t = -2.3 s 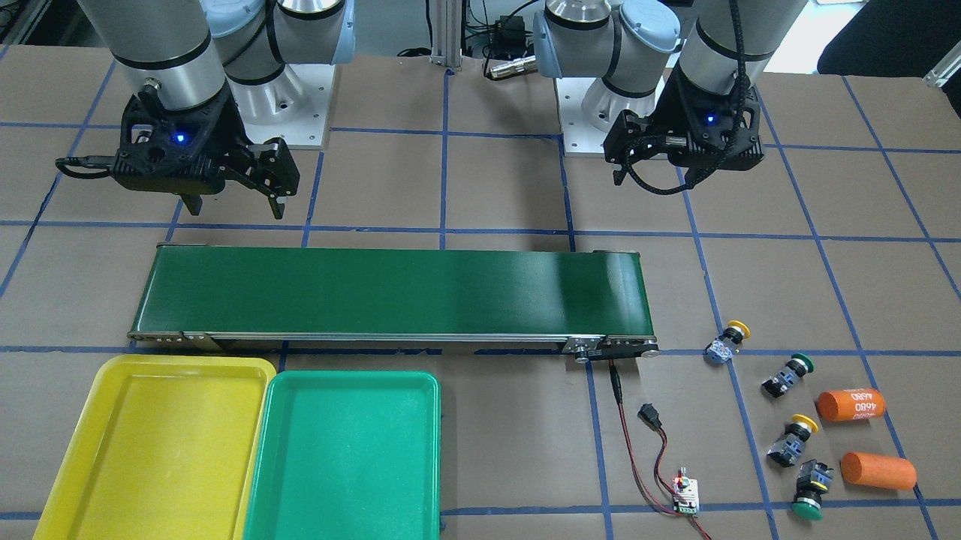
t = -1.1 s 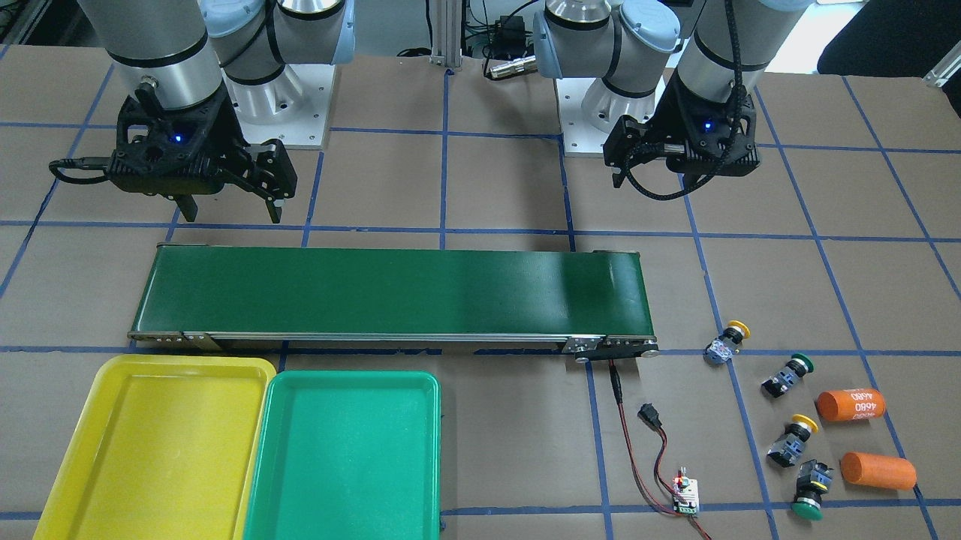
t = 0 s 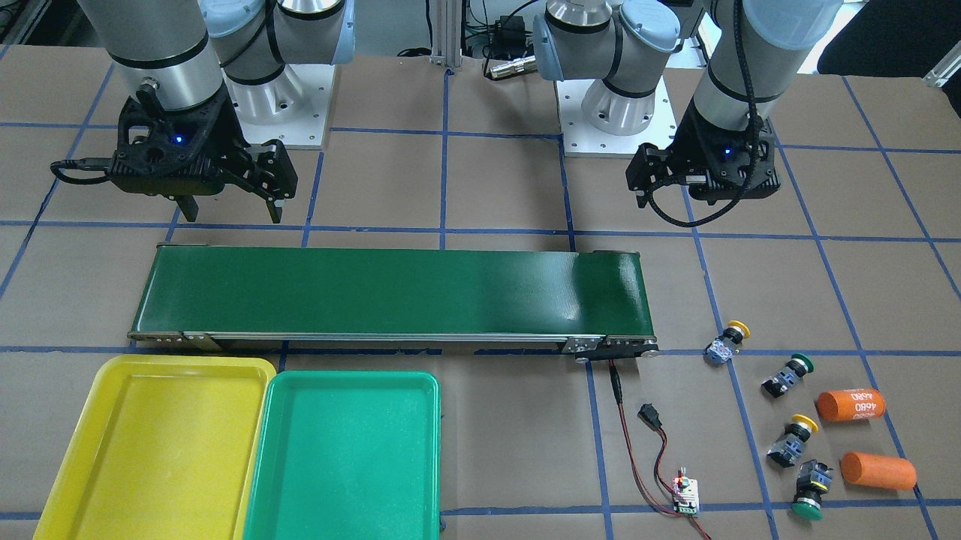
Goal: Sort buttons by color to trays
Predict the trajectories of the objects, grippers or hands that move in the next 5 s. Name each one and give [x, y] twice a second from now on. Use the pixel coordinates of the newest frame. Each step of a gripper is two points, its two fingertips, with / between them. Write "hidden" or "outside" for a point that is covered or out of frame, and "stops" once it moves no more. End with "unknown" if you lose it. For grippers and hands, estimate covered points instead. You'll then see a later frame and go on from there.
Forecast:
robot's left gripper: [705, 202]/[642, 204] [730, 219]/[668, 226] [816, 258]/[754, 264] [881, 355]/[816, 359] [916, 437]/[850, 438] [916, 463]/[852, 456] [919, 477]/[855, 466] [917, 480]/[854, 469] [923, 476]/[861, 466] [917, 474]/[856, 465] [910, 474]/[851, 464]
robot's right gripper: [276, 219]/[199, 218] [276, 219]/[199, 217] [276, 220]/[199, 218] [266, 235]/[187, 233] [262, 258]/[183, 255] [262, 277]/[179, 275] [267, 251]/[184, 250] [276, 121]/[192, 120] [290, 88]/[213, 87] [283, 178]/[209, 175] [269, 290]/[197, 286]

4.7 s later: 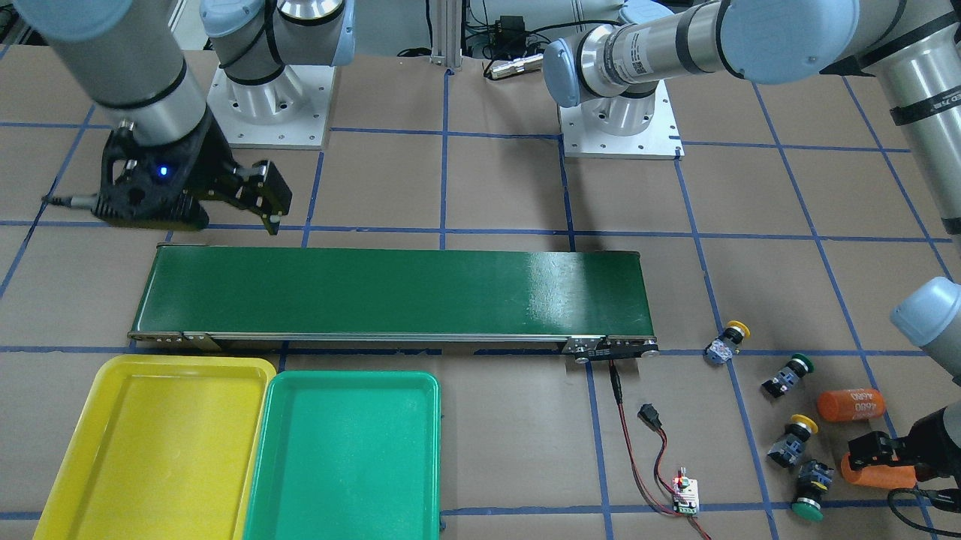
plain orange cylinder: [878, 471] [876, 471] [873, 463] [811, 408] [727, 336] [682, 310] [651, 300] [621, 291] [608, 292] [597, 295] [587, 296]
robot's left gripper: [913, 474]/[853, 464] [907, 473]/[848, 464] [900, 468]/[844, 458] [861, 436]/[801, 422] [760, 335]/[706, 324] [667, 308]/[616, 300] [651, 291]/[601, 285] [649, 285]/[595, 277] [679, 271]/[620, 265] [839, 280]/[772, 281] [940, 353]/[869, 348]
robot's right gripper: [274, 230]/[200, 227] [270, 315]/[198, 310] [257, 341]/[181, 337] [251, 328]/[171, 325] [255, 318]/[175, 315] [257, 272]/[174, 270] [275, 239]/[195, 239] [278, 238]/[200, 237] stops

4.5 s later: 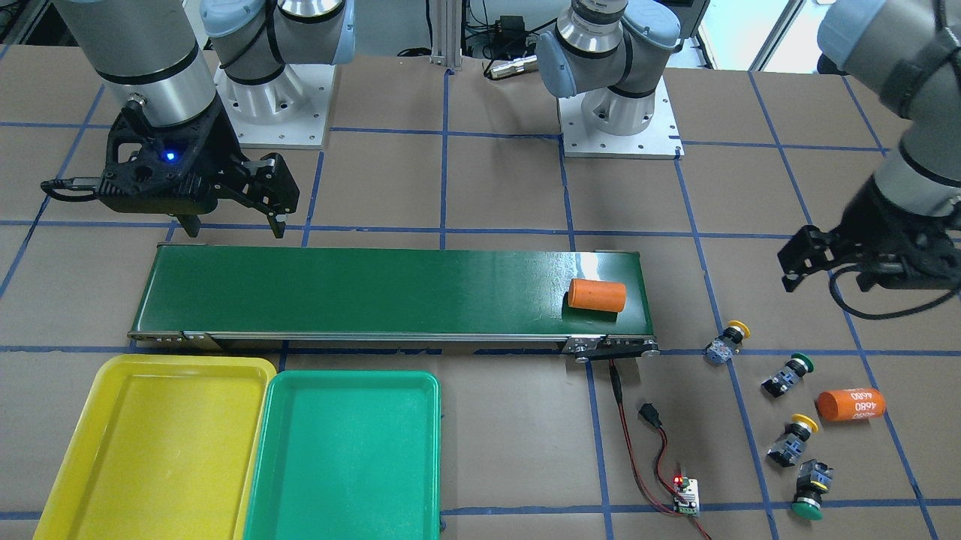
plain orange cylinder: [596, 295] [586, 296] [577, 297] [566, 297] [555, 297] [545, 297] [534, 297] [524, 296] [514, 294] [504, 291] [493, 290]
orange cylinder marked 4680: [851, 405] [851, 405] [851, 405] [851, 405] [851, 405] [851, 405] [851, 405] [847, 393] [837, 367] [827, 342] [764, 324]
robot's left gripper: [851, 286]/[783, 287] [945, 361]/[875, 355] [934, 397]/[873, 391] [904, 402]/[849, 398] [890, 403]/[838, 401] [885, 400]/[834, 398] [878, 399]/[828, 397] [873, 401]/[825, 399] [885, 387]/[836, 384] [856, 344]/[804, 336] [740, 305]/[691, 294]
robot's right gripper: [279, 234]/[201, 233] [279, 234]/[202, 233] [280, 233]/[202, 232] [280, 233]/[203, 232] [283, 229]/[207, 228] [305, 221]/[230, 222] [307, 214]/[232, 215] [295, 207]/[220, 207] [298, 201]/[223, 202] [298, 188]/[223, 191] [307, 159]/[235, 163]

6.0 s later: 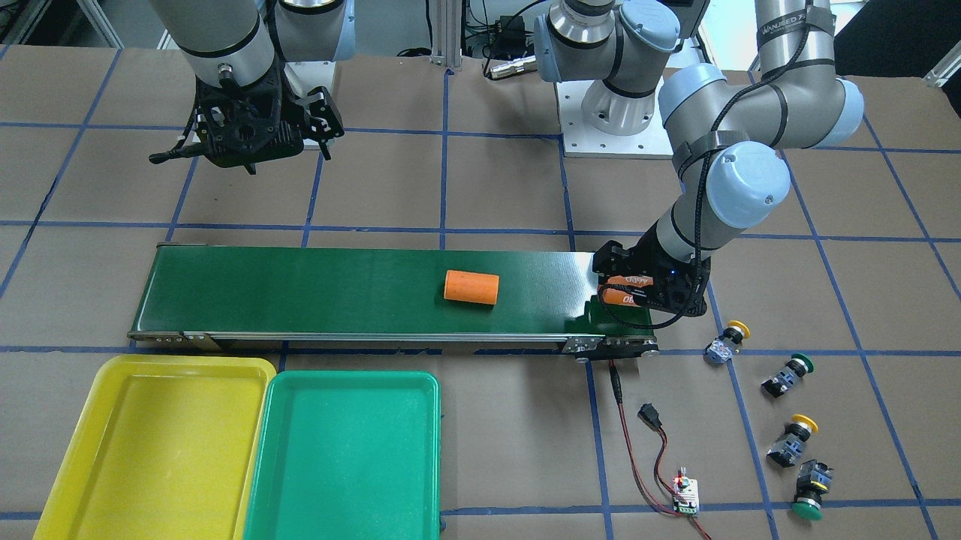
plain orange cylinder: [471, 288] [460, 287] [449, 287] [438, 287] [428, 287] [417, 287] [405, 287] [393, 287] [382, 287] [371, 287] [359, 287]
orange cylinder marked 4680: [629, 291] [617, 293] [605, 295] [595, 295] [584, 294] [573, 294] [562, 293] [551, 293] [540, 293] [528, 293] [517, 293]
yellow push button: [727, 342] [727, 342] [727, 342] [727, 342] [727, 342] [727, 343] [729, 346] [733, 345] [708, 324] [655, 299] [641, 293]
robot's left gripper: [651, 290]/[603, 280] [658, 287]/[605, 275] [728, 305]/[668, 297] [817, 352]/[753, 335] [783, 349]/[732, 323] [749, 348]/[703, 321] [736, 352]/[703, 332] [742, 351]/[720, 339] [718, 326]/[693, 321] [657, 297]/[633, 299] [643, 286]/[621, 291]
robot's right gripper: [324, 157]/[256, 169] [300, 175]/[240, 200] [288, 192]/[246, 230] [245, 201]/[215, 244] [218, 199]/[190, 247] [225, 210]/[202, 260] [245, 215]/[232, 265] [253, 228]/[247, 279] [263, 245]/[247, 295] stops

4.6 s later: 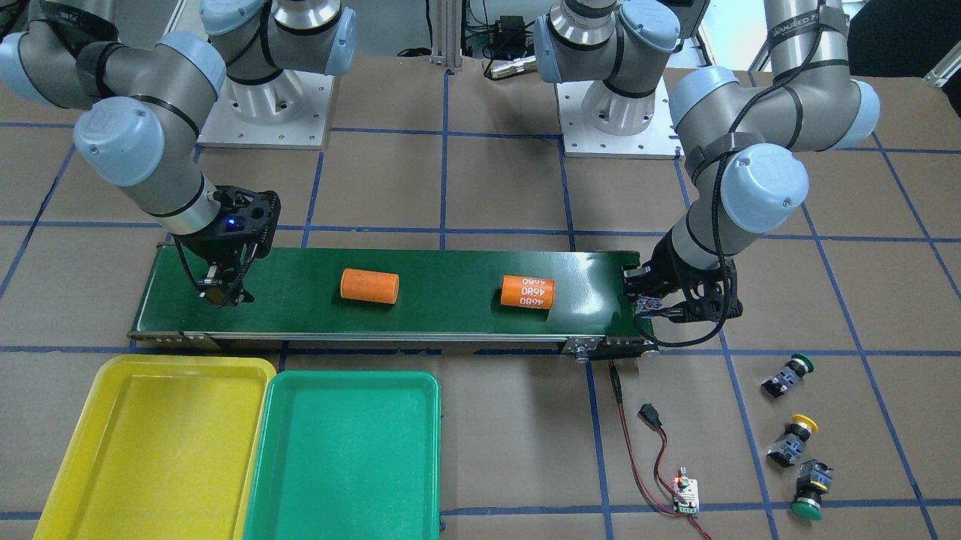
plain orange cylinder: [369, 287] [357, 287] [346, 287] [335, 286] [323, 285] [312, 285] [300, 285] [289, 285] [279, 285] [270, 285] [261, 285]
orange cylinder marked 4680: [527, 293] [516, 293] [505, 293] [494, 292] [482, 291] [471, 291] [460, 291] [449, 291] [438, 291] [428, 291] [418, 291]
yellow push button: [650, 297] [640, 293] [628, 294] [617, 295] [604, 293] [593, 293] [582, 293] [572, 293] [563, 293] [553, 293] [543, 293]
green push button: [787, 375] [787, 375] [787, 375] [787, 375] [787, 375] [787, 375] [787, 375] [786, 375] [783, 374] [775, 349] [763, 325]
robot's left gripper: [654, 295]/[631, 297] [642, 286]/[620, 291] [645, 285]/[613, 292] [677, 288]/[625, 298] [752, 321]/[693, 320] [808, 363]/[750, 345] [815, 392]/[764, 359] [813, 401]/[765, 366] [801, 398]/[766, 372] [795, 377]/[777, 366] [760, 335]/[740, 330]

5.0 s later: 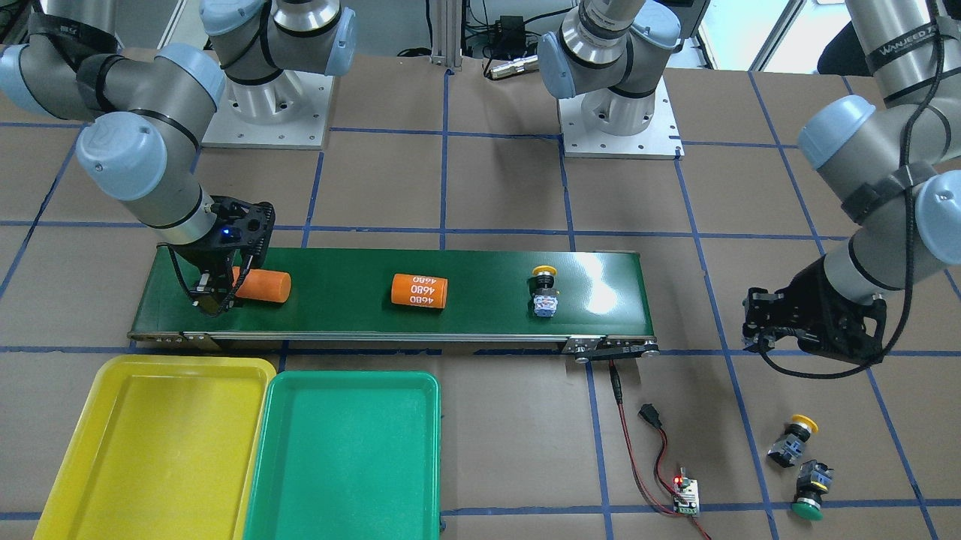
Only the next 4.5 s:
plain orange cylinder: [261, 285] [249, 285] [238, 284] [226, 284] [213, 283] [201, 282] [189, 281] [179, 280] [170, 281] [161, 282]
orange cylinder marked 4680: [419, 291] [408, 291] [397, 290] [386, 290] [376, 289] [366, 289] [356, 289] [346, 289] [336, 289] [325, 289]
yellow push button: [544, 293] [533, 293] [522, 293] [512, 293] [502, 292] [493, 291] [483, 291] [473, 291] [464, 291] [454, 291]
green push button: [767, 326] [686, 306] [641, 300] [602, 297] [580, 295] [571, 295] [562, 295] [553, 295] [543, 295] [534, 295]
robot's left gripper: [763, 337]/[743, 332] [682, 306]/[663, 305] [650, 304]/[632, 304] [646, 295]/[606, 292] [702, 298]/[644, 298] [817, 337]/[753, 333] [857, 411]/[790, 392] [839, 450]/[779, 420] [837, 460]/[779, 429] [822, 459]/[774, 433]

